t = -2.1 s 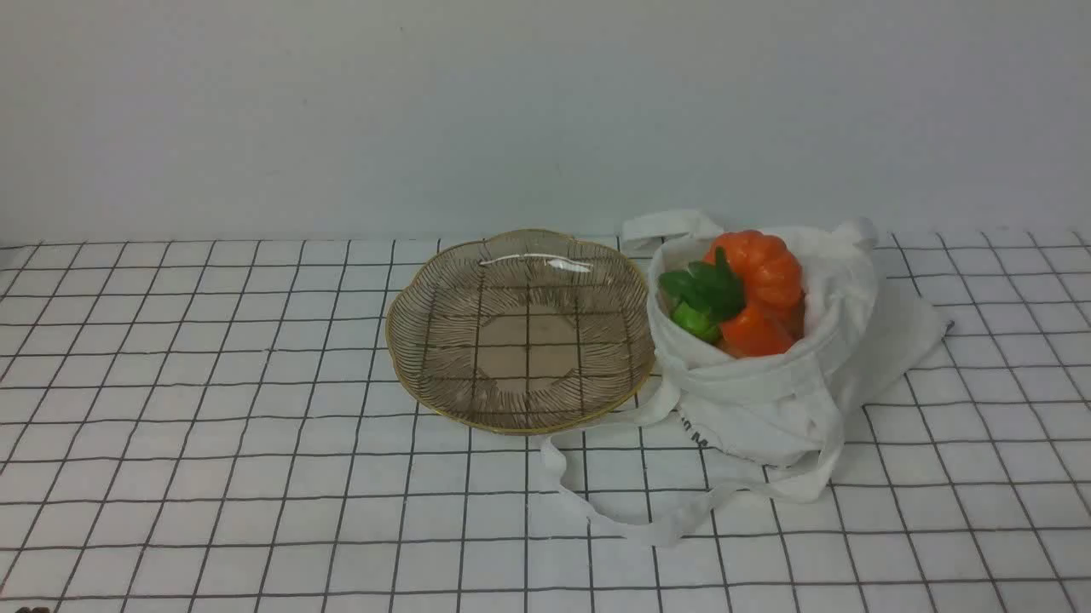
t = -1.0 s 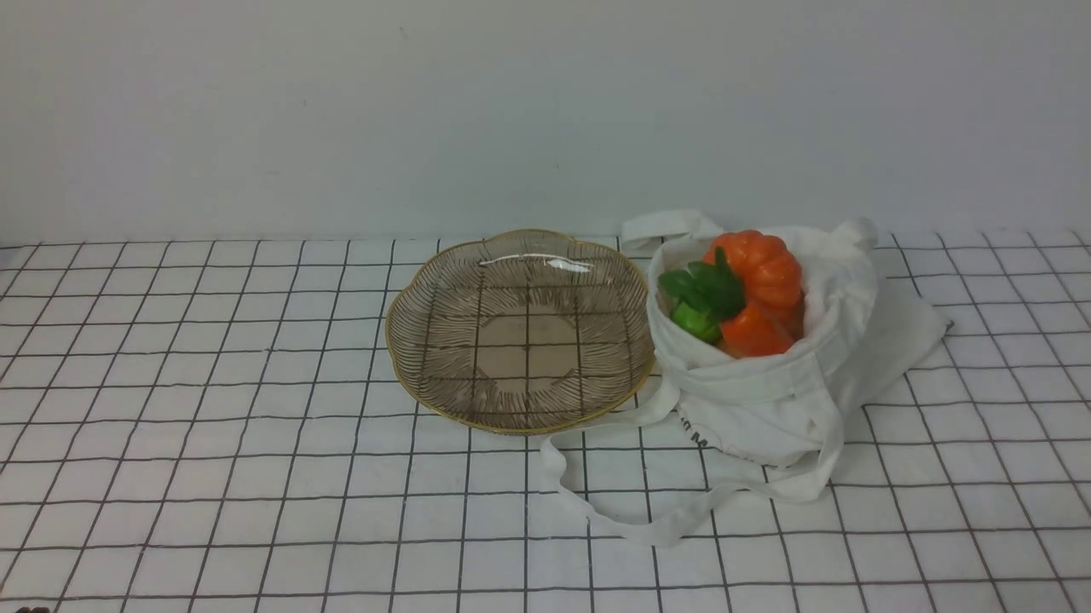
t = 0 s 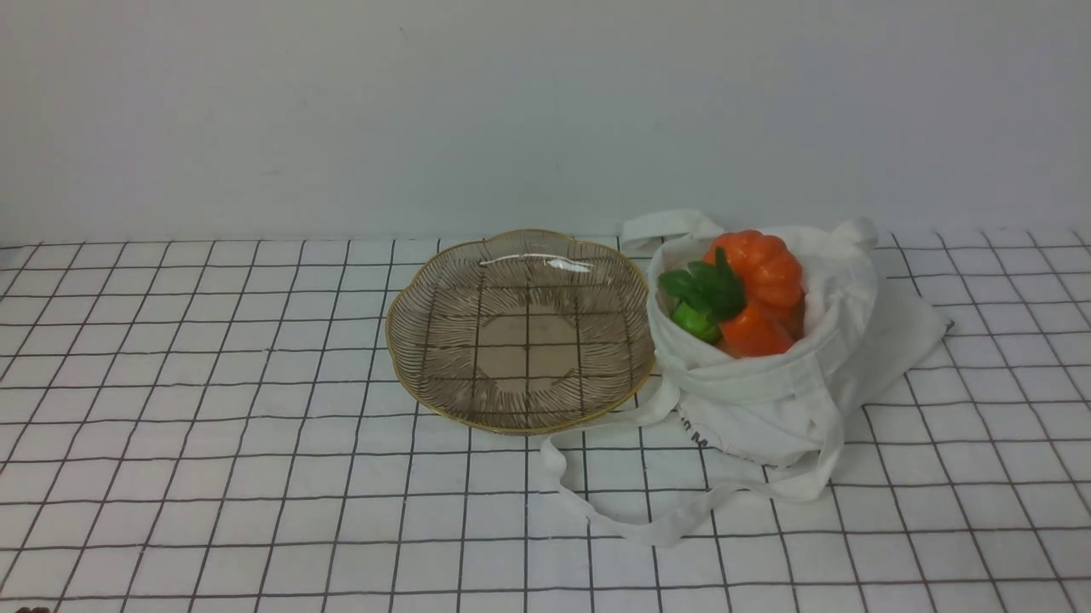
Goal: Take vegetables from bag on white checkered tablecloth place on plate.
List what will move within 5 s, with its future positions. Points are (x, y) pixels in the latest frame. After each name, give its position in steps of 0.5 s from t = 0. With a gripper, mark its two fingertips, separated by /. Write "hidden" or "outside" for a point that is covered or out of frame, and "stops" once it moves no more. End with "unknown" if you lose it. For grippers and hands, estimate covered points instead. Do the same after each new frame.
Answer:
orange carrot with green leaves: (750, 330) (750, 330) (750, 330) (750, 330) (746, 334) (745, 335) (745, 335) (745, 335) (748, 334) (727, 290) (669, 181)
robot's right gripper: outside outside (1047, 502)/(1052, 503) (754, 342)/(806, 323) (698, 327)/(750, 293) (725, 295)/(725, 295) (732, 262)/(732, 261) (688, 270)/(754, 247) (690, 306)/(739, 291) (717, 279)/(719, 278) (700, 107)/(702, 107)

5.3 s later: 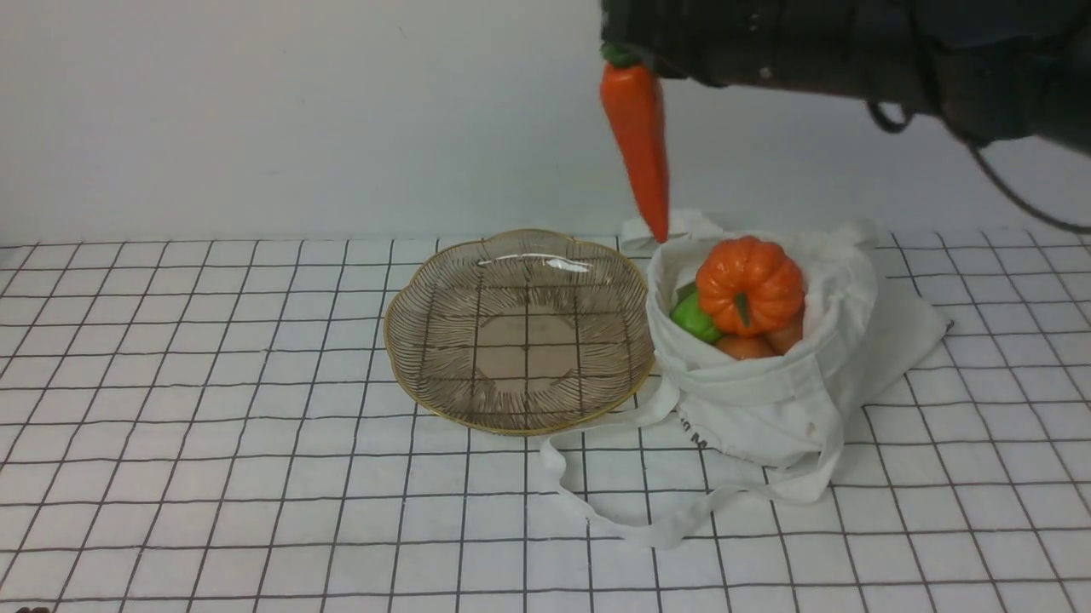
orange carrot with green leaves: (634, 116) (569, 221) (529, 318) (518, 344) stops
robot's right gripper: (612, 22)/(614, 22) (479, 204)/(501, 196) (455, 174)/(524, 130) (735, 152)/(742, 147) (963, 382)/(963, 381) (1040, 436)/(1041, 436) (1033, 469)/(1033, 469) outside outside outside outside

